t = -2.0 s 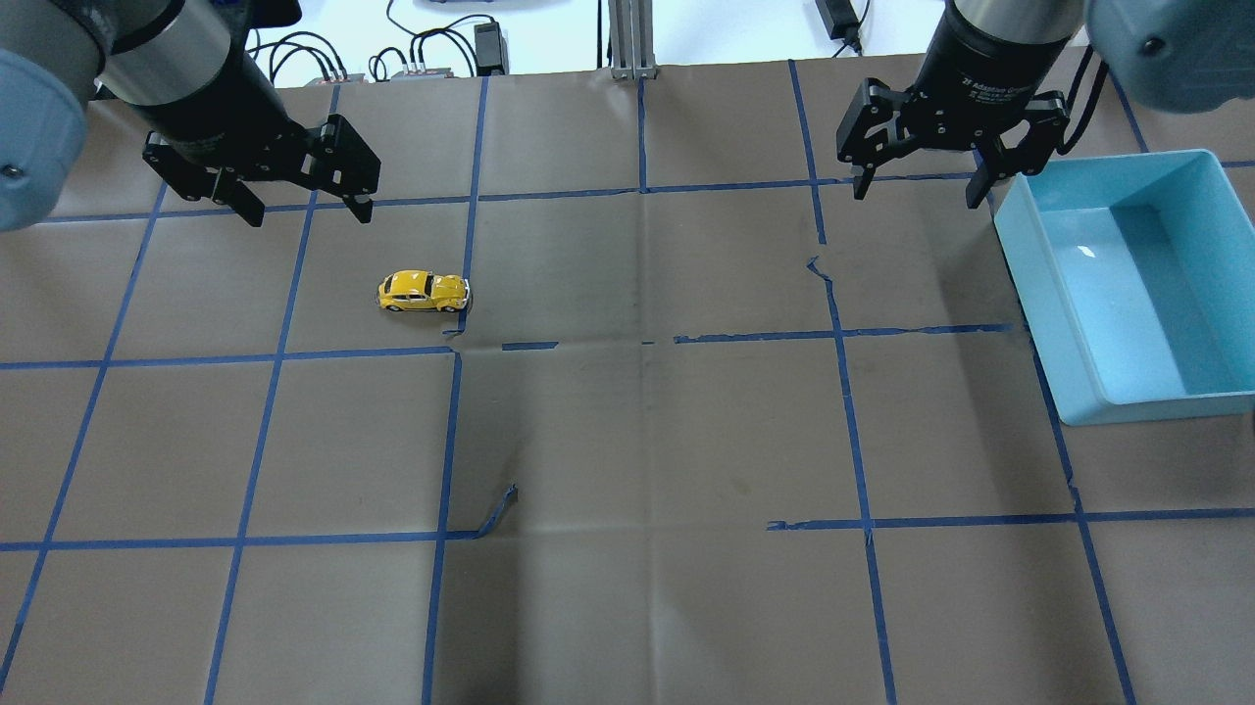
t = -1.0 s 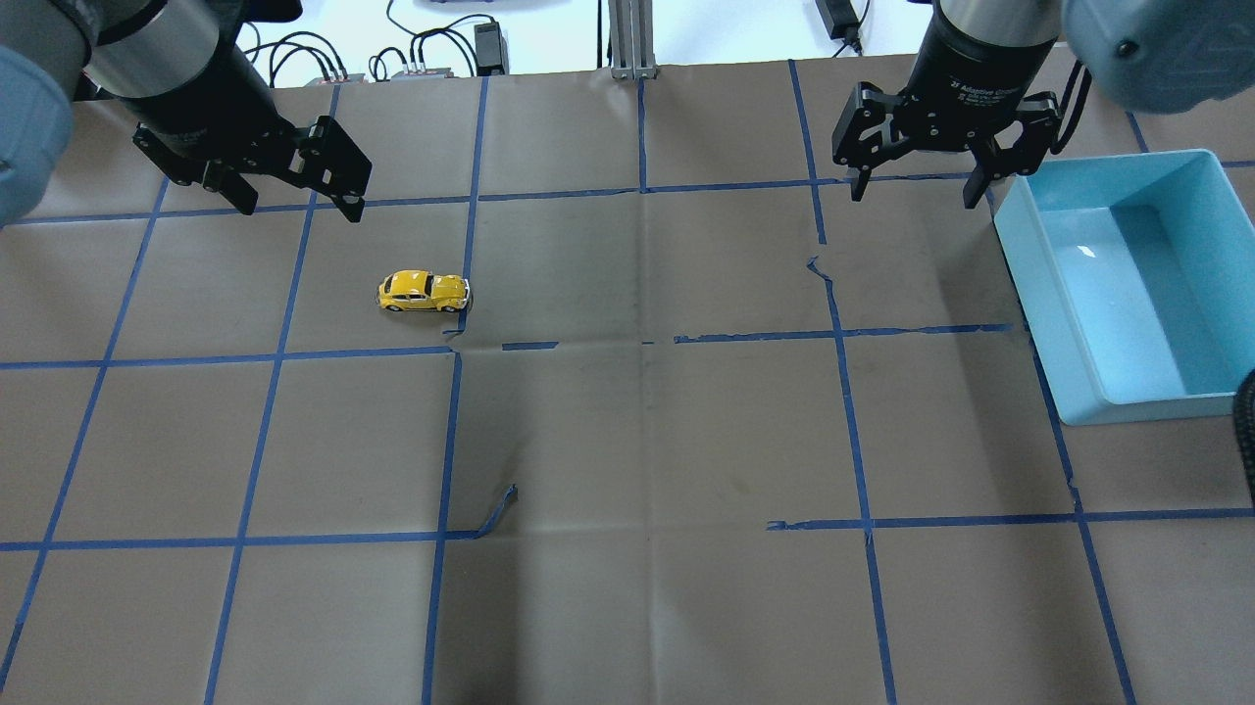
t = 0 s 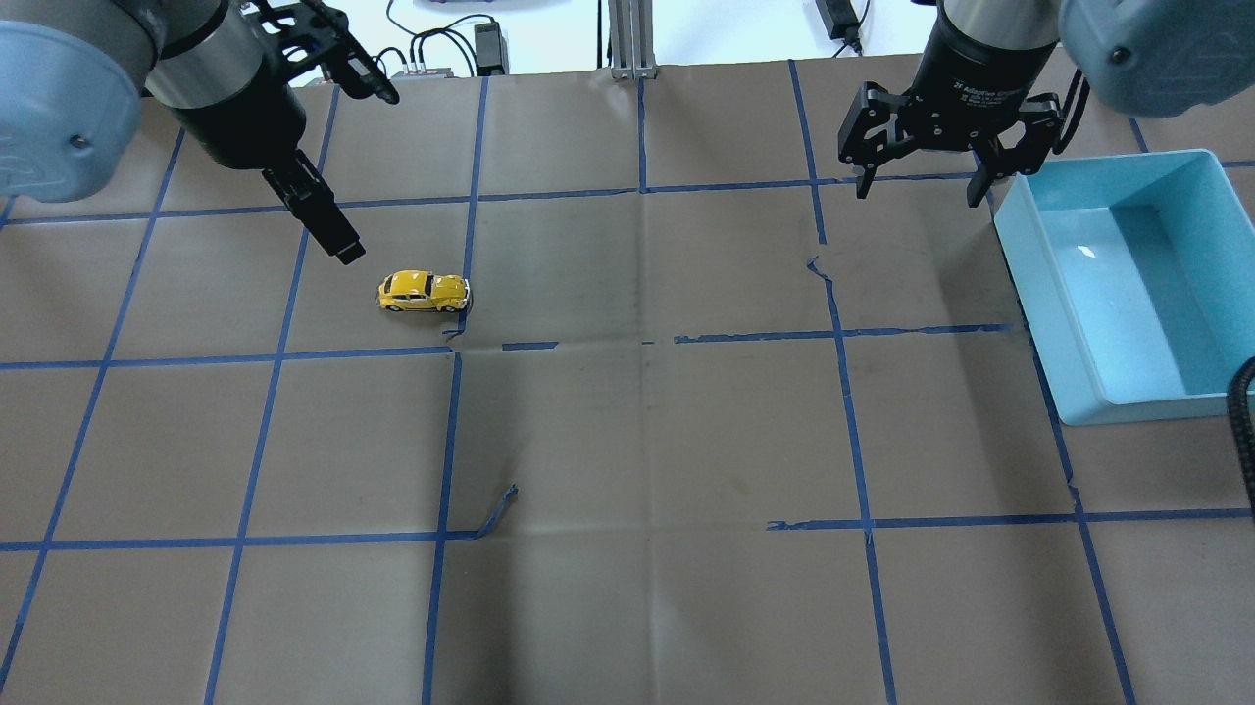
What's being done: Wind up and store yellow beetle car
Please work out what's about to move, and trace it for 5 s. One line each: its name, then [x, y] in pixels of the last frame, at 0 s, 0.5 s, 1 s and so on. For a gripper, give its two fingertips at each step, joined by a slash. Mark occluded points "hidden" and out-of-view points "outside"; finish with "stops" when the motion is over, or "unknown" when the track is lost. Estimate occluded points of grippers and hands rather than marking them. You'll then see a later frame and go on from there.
yellow beetle toy car: [424, 292] [424, 292] [424, 292] [424, 292] [424, 292] [422, 292] [419, 292] [416, 280] [439, 271] [446, 286] [451, 296]
robot's left gripper: [312, 197]/[357, 254] [361, 206]/[362, 272] [398, 205]/[383, 267] [418, 228]/[406, 287] [418, 246]/[410, 302] [423, 256]/[415, 310] [416, 270]/[410, 304] [407, 257]/[403, 284] [431, 253]/[430, 281] [443, 272]/[440, 299] [445, 278]/[442, 305]
robot's right gripper: [866, 191]/[967, 199] [865, 176]/[967, 184] [865, 170]/[965, 179] [868, 165]/[968, 174] [871, 161]/[970, 168] [864, 163]/[962, 170] [856, 157]/[951, 165] [855, 157]/[949, 164] [855, 174]/[947, 180] [850, 181]/[940, 187] [849, 180]/[939, 187]

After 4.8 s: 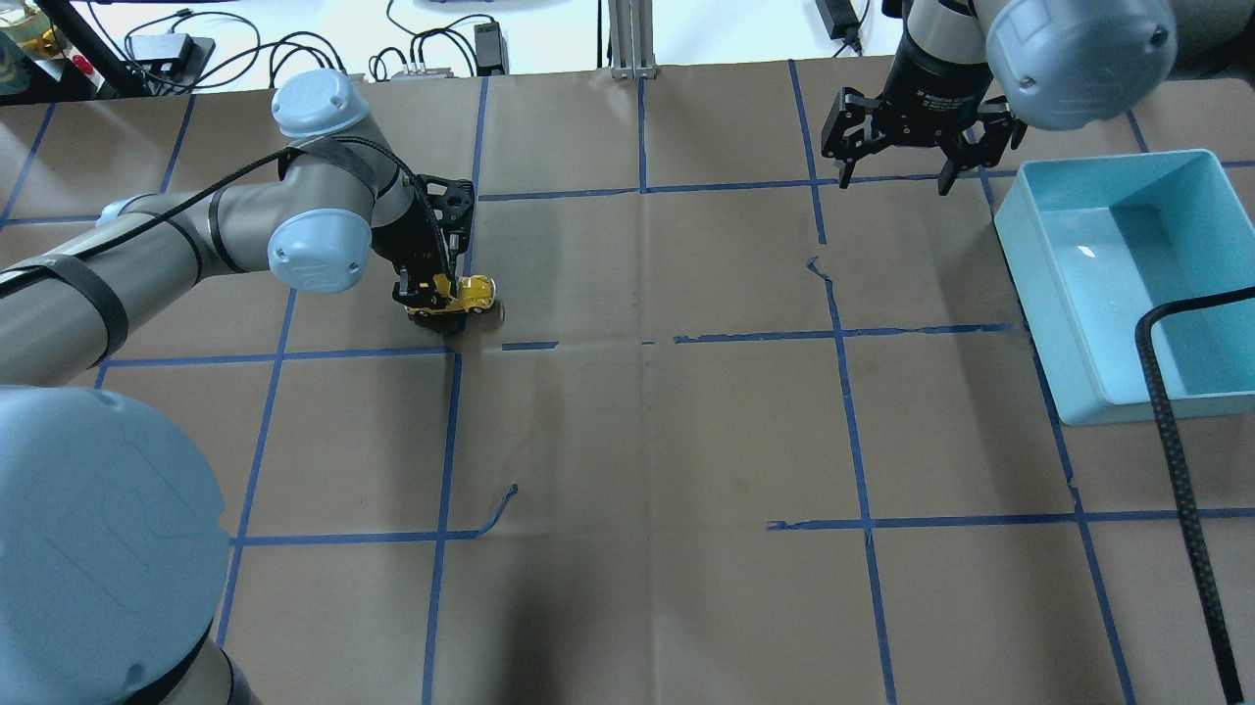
yellow beetle toy car: [451, 296] [450, 297] [448, 298] [446, 298] [445, 298] [445, 297] [443, 296] [439, 296] [435, 296] [425, 294] [418, 294]
robot's left gripper: [444, 277]/[441, 303] [444, 280]/[441, 306] [443, 281]/[439, 307] [441, 281]/[437, 307] [439, 280]/[436, 307] [438, 279]/[435, 305] [436, 277]/[434, 303] [435, 277]/[433, 304] [429, 277]/[426, 303] [417, 276]/[415, 303] [408, 275]/[406, 301]
robot's right gripper: [849, 180]/[939, 187] [849, 179]/[939, 186] [849, 177]/[939, 185] [851, 172]/[942, 180] [854, 171]/[947, 178] [859, 186]/[955, 195] [871, 200]/[972, 208] stops

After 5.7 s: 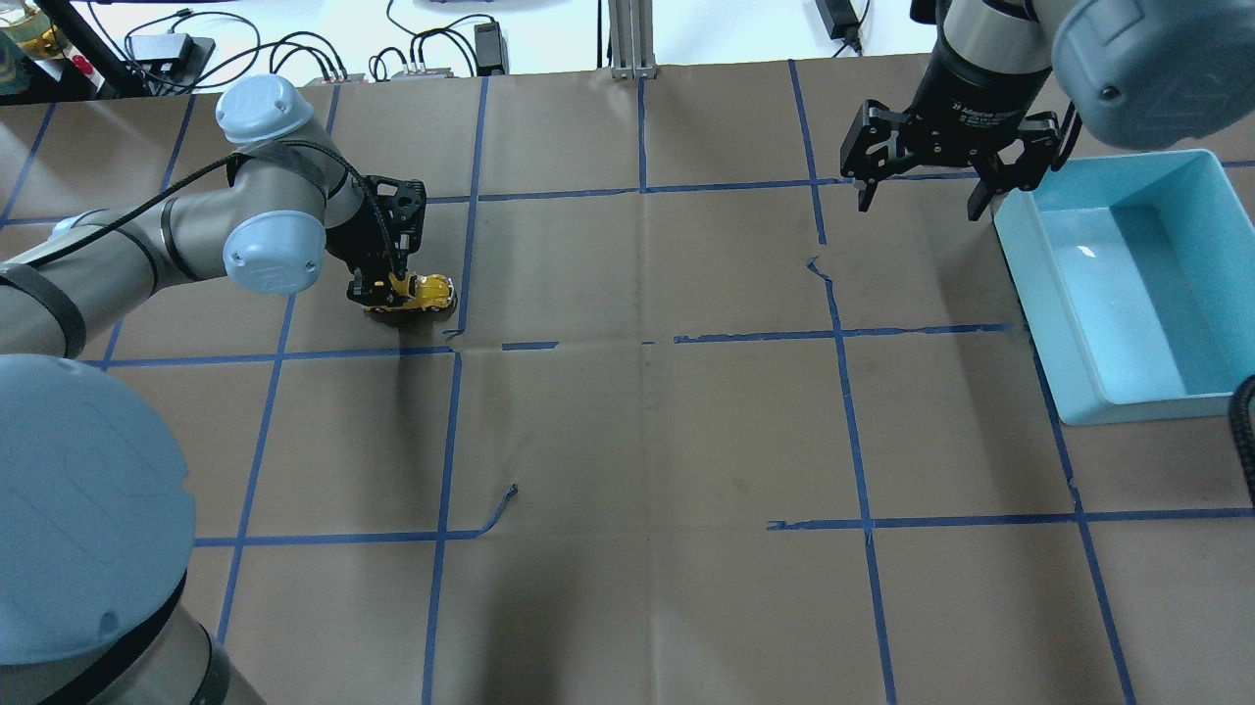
yellow beetle toy car: [410, 294] [398, 294] [388, 294] [376, 294] [368, 294] [360, 294] [350, 294] [340, 294] [330, 295] [319, 296] [315, 296]
robot's left gripper: [403, 276]/[400, 303] [392, 276]/[389, 302] [383, 276]/[379, 303] [371, 276]/[368, 303] [361, 276]/[357, 302] [350, 277]/[347, 303] [343, 277]/[339, 303] [334, 278]/[330, 304] [327, 280]/[322, 307] [316, 283]/[311, 309] [311, 281]/[305, 308]
robot's right gripper: [868, 203]/[968, 212] [868, 203]/[967, 212] [867, 202]/[967, 211] [866, 202]/[966, 210] [868, 197]/[969, 205] [873, 168]/[975, 177] [871, 168]/[974, 176] [870, 167]/[972, 174] [864, 168]/[963, 174] stops

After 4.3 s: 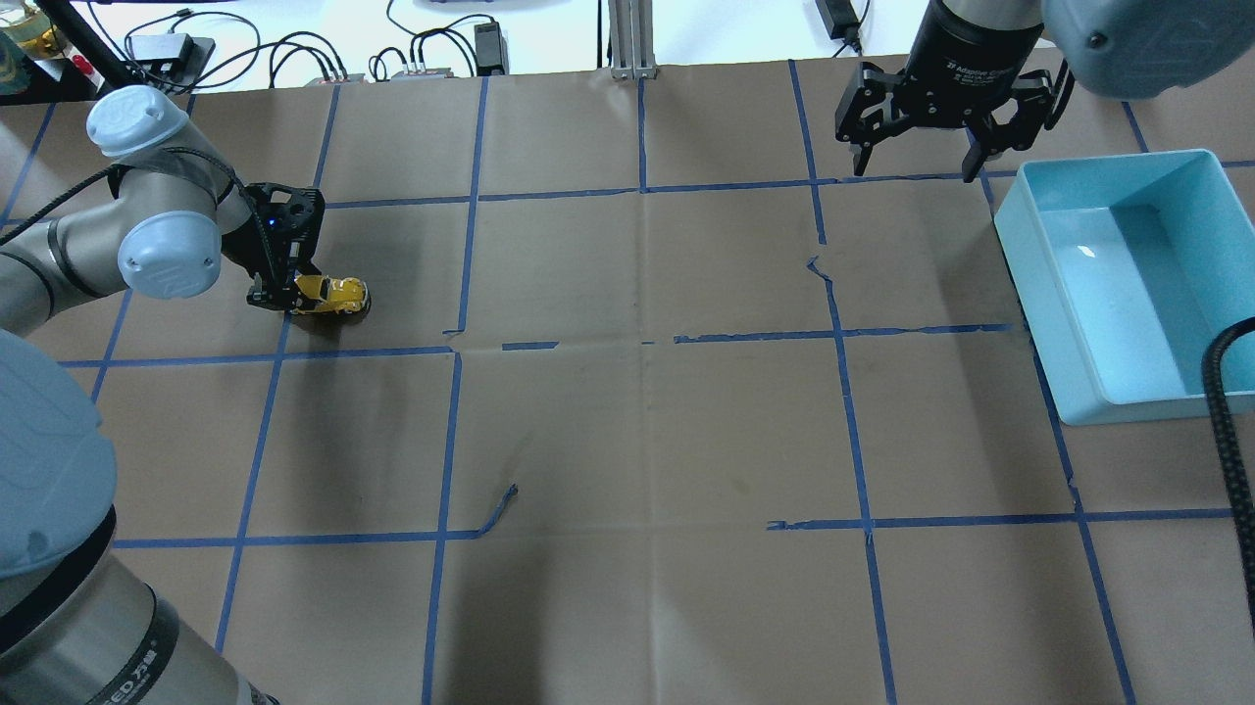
yellow beetle toy car: [324, 296] [316, 296] [314, 296] [309, 296] [300, 296] [295, 296] [290, 296] [283, 297] [278, 298] [274, 299] [268, 300]
robot's left gripper: [320, 282]/[315, 309] [312, 282]/[307, 308] [310, 280]/[304, 307] [307, 280]/[302, 307] [294, 282]/[289, 309] [291, 282]/[286, 308] [288, 282]/[282, 309] [281, 283]/[275, 310] [272, 285]/[267, 312] stops

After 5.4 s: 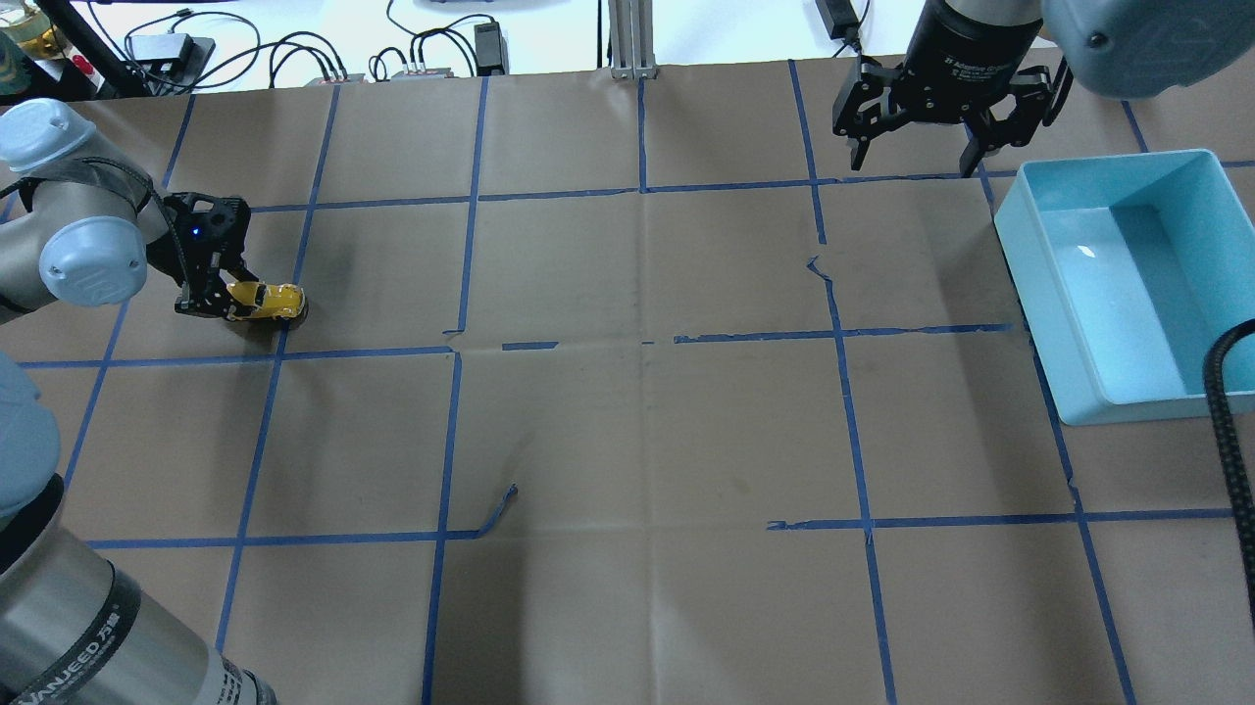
yellow beetle toy car: [261, 302] [259, 302] [254, 303] [250, 304] [250, 304] [251, 304] [260, 304] [310, 303] [396, 301] [508, 298] [618, 296]
robot's left gripper: [258, 289]/[252, 316] [257, 289]/[251, 316] [256, 290]/[250, 317] [248, 293]/[242, 320] [248, 293]/[241, 321] [250, 271]/[239, 326] [313, 253]/[316, 308] [368, 242]/[415, 286] [355, 240]/[439, 259] [292, 223]/[387, 228] [281, 222]/[378, 225]

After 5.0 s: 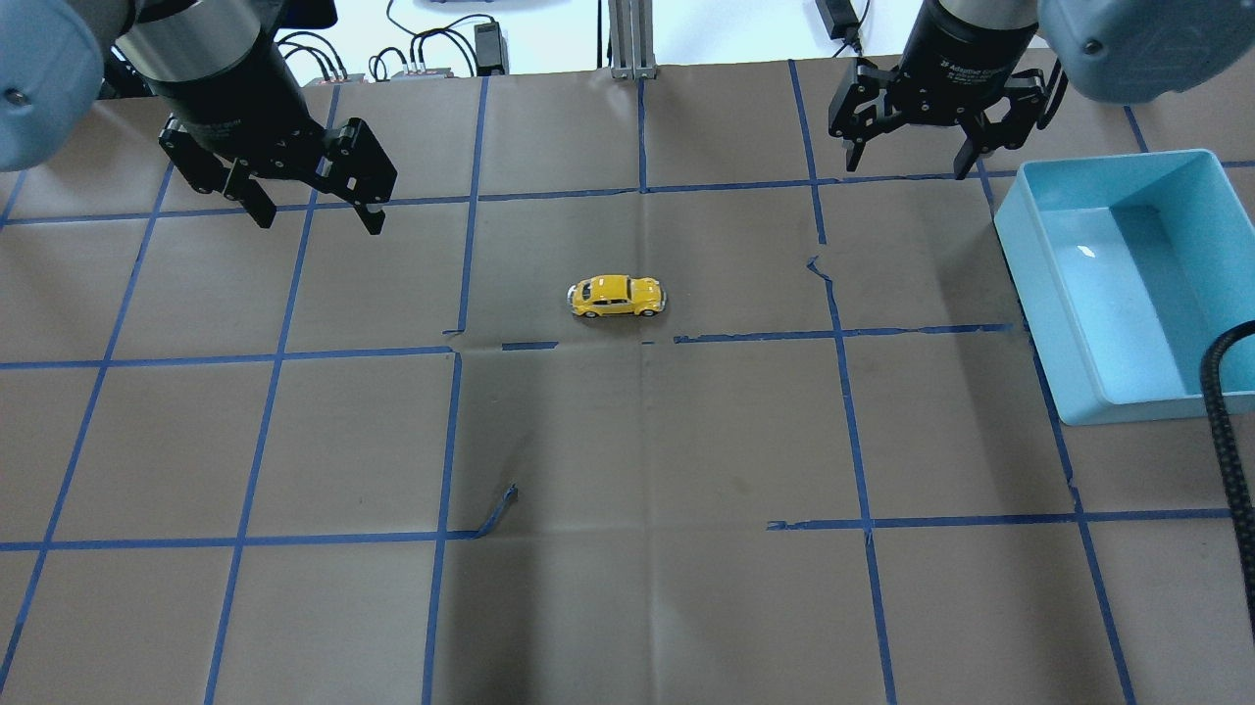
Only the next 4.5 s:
yellow beetle toy car: [616, 296] [687, 294] [759, 292] [778, 292] stops
robot's right gripper: [856, 163]/[954, 171] [860, 159]/[954, 158] [913, 159]/[1001, 139] [962, 178]/[1024, 129] [972, 177]/[1006, 111] [902, 178]/[908, 101] [872, 214]/[871, 143] [829, 245]/[825, 181] [795, 280]/[790, 219] [782, 290]/[777, 232]

